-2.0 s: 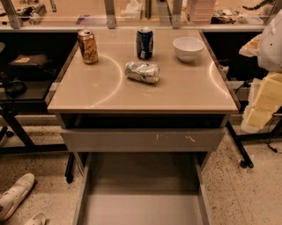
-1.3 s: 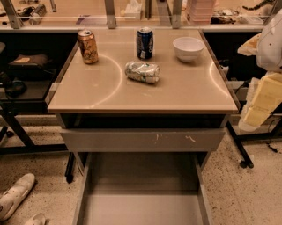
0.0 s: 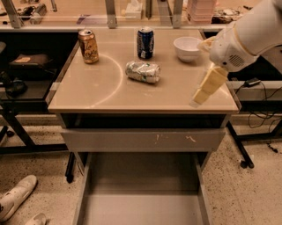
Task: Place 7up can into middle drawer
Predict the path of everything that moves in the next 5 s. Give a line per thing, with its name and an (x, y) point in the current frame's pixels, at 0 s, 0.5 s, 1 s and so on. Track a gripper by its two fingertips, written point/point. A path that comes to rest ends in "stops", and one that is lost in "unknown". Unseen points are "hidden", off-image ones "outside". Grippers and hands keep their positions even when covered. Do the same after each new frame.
robot gripper with yellow fingers: (194, 104)/(198, 47) (176, 97)/(183, 46) (169, 96)/(178, 47) (163, 96)/(172, 50) (149, 95)/(158, 53) (142, 92)/(149, 52) (138, 91)/(144, 52) (137, 85)/(141, 58) (135, 79)/(138, 63) stops

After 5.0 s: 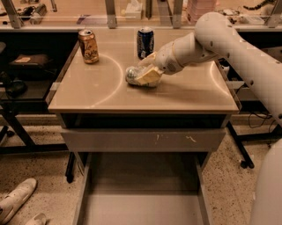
crumpled silver 7up can: (143, 76) (148, 82) (152, 92) (161, 108) (159, 109) (171, 139) (183, 169) (181, 172) (173, 183) (167, 187) (164, 189)
robot gripper with yellow fingers: (135, 80)/(138, 65) (140, 86)/(144, 68) (142, 98)/(149, 76) (150, 114)/(157, 92) (148, 115)/(155, 93) (161, 145)/(167, 123) (173, 174)/(180, 153) (172, 178)/(178, 158) (165, 189)/(172, 171) (160, 192)/(167, 175) (158, 194)/(165, 179)

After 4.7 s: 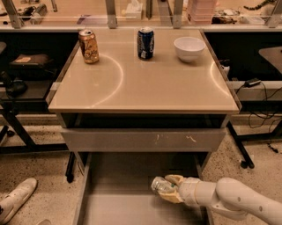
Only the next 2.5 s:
crumpled silver 7up can: (165, 188) (164, 190) (162, 190) (160, 190) (158, 190) (157, 191)
robot gripper with yellow fingers: (159, 193)/(165, 177) (157, 195)/(164, 179) (156, 195)/(162, 180) (154, 195)/(160, 180) (152, 195)/(158, 180) (151, 196)/(157, 180)

